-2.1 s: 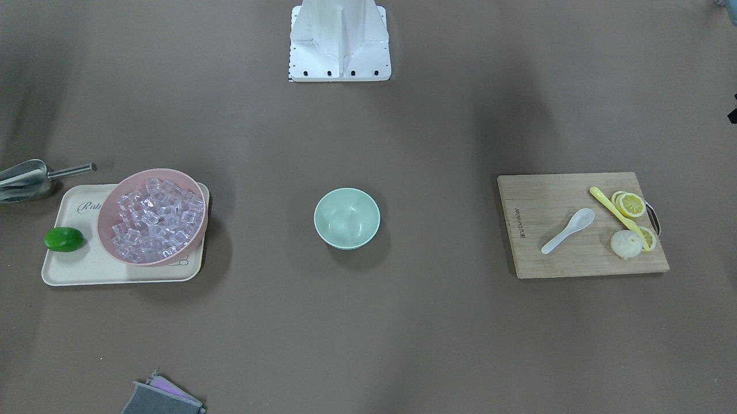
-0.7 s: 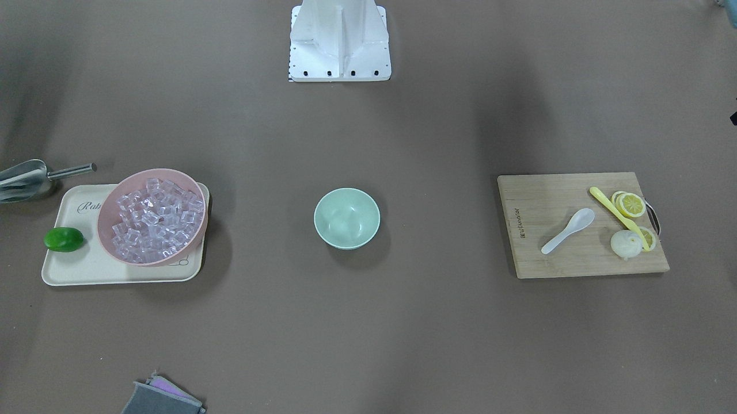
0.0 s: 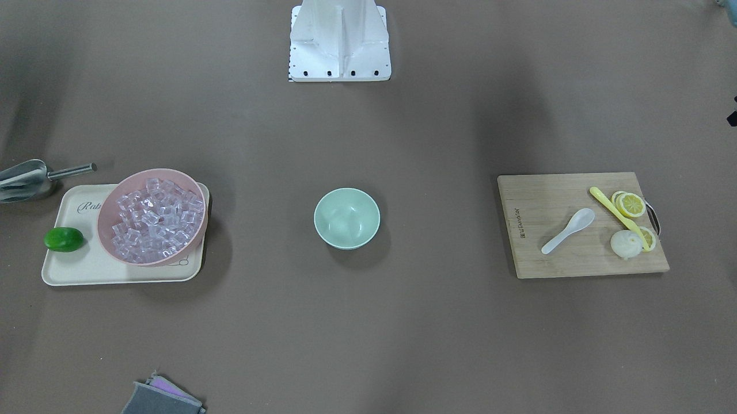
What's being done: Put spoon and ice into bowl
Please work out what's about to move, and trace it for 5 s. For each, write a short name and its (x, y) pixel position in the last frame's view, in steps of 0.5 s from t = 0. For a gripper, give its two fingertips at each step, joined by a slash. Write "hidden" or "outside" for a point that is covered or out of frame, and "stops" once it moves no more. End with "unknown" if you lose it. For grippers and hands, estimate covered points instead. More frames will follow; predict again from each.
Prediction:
robot's left gripper: outside/(732, 124) outside/(729, 123) outside/(725, 123) (730, 146)/(685, 130) (670, 179)/(627, 159) (612, 211)/(577, 191) (571, 228)/(546, 210) (566, 234)/(545, 218) (570, 239)/(549, 224) (570, 241)/(553, 228) (564, 238)/(558, 233)

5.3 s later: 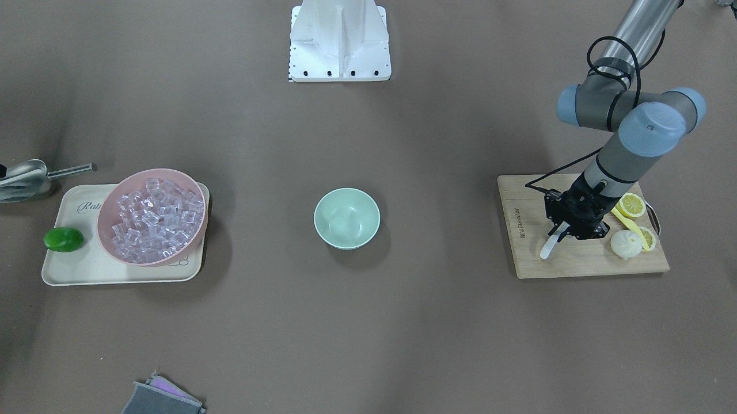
white plastic spoon: (560, 233) (505, 228) (450, 222) (406, 216) (368, 210) (345, 208) stops
robot's left gripper: (558, 240)/(552, 235) (521, 239)/(514, 235) (454, 226)/(447, 223) (388, 207)/(381, 205) (352, 199)/(345, 196) (347, 211)/(340, 208) (346, 215)/(338, 212) (360, 216)/(324, 203) (365, 216)/(326, 201) (368, 214)/(329, 199) (371, 214)/(332, 199)
robot's right gripper: (4, 173)/outside (30, 177)/outside (74, 189)/(27, 204) (112, 192)/(66, 206) (135, 194)/(89, 208) (154, 193)/(109, 206) (161, 193)/(116, 206) (173, 194)/(131, 204) (180, 202)/(147, 209) (177, 209)/(148, 214) (175, 211)/(150, 215)

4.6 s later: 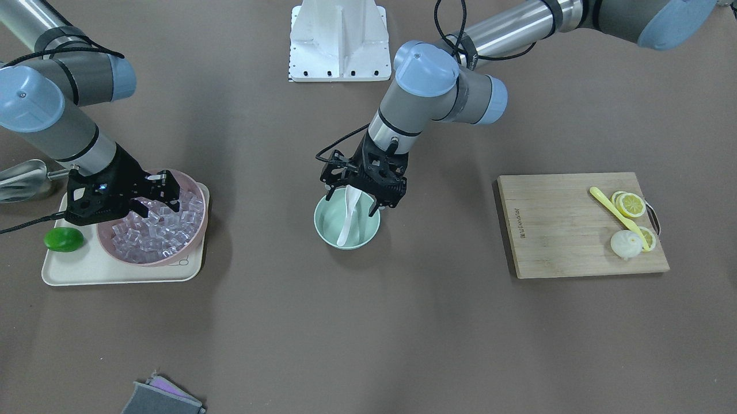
clear ice cube: (166, 210) (166, 210) (166, 210) (166, 210) (166, 210) (165, 209) (177, 207) (225, 203) (303, 201) (348, 198) (349, 196)
robot's left gripper: (368, 214)/(329, 199) (372, 214)/(333, 199) (376, 213)/(338, 199) (378, 214)/(339, 200) (379, 216)/(340, 201) (380, 217)/(341, 203) (392, 219)/(352, 204) (470, 209)/(430, 191) (548, 208)/(509, 188) (558, 207)/(517, 186) (562, 208)/(519, 187)
robot's right gripper: (177, 209)/(148, 215) (175, 211)/(151, 215) (178, 211)/(155, 215) (176, 211)/(157, 214) (175, 211)/(160, 213) (176, 209)/(164, 211) (173, 205)/(161, 207) (233, 202)/(220, 204) (336, 202)/(324, 202) (356, 204)/(343, 204) (351, 207)/(339, 207)

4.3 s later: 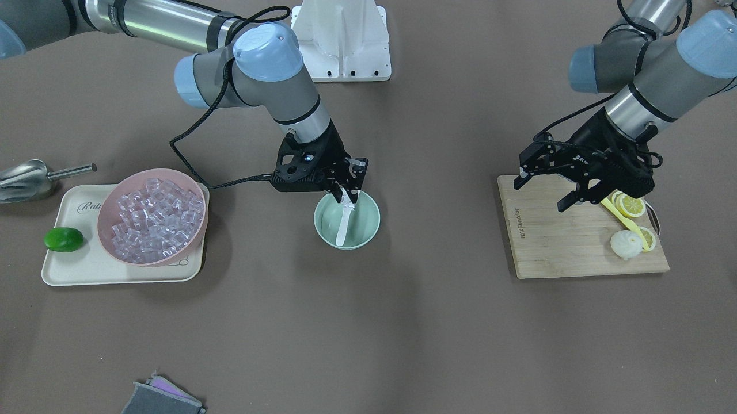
white plastic spoon: (346, 214) (346, 214) (346, 213) (346, 214) (345, 222) (344, 231) (343, 237) stops
clear ice cube: (348, 199) (349, 197) (349, 195) (350, 195) (349, 204) (347, 213) (347, 220) stops
robot's left gripper: (557, 208)/(516, 187) (560, 208)/(518, 187) (564, 210)/(520, 189) (563, 207)/(518, 185) (563, 202)/(518, 180) (562, 200)/(517, 178) (562, 198)/(517, 176) (589, 186)/(542, 167) (665, 175)/(618, 157) (720, 158)/(673, 144) outside/(700, 144)
robot's right gripper: (355, 203)/(343, 203) (354, 205)/(342, 205) (348, 207)/(337, 206) (356, 195)/(344, 195) (355, 189)/(343, 189) (361, 189)/(337, 188) (346, 189)/(319, 187) (220, 199)/(191, 199) (49, 198)/(3, 206) outside outside

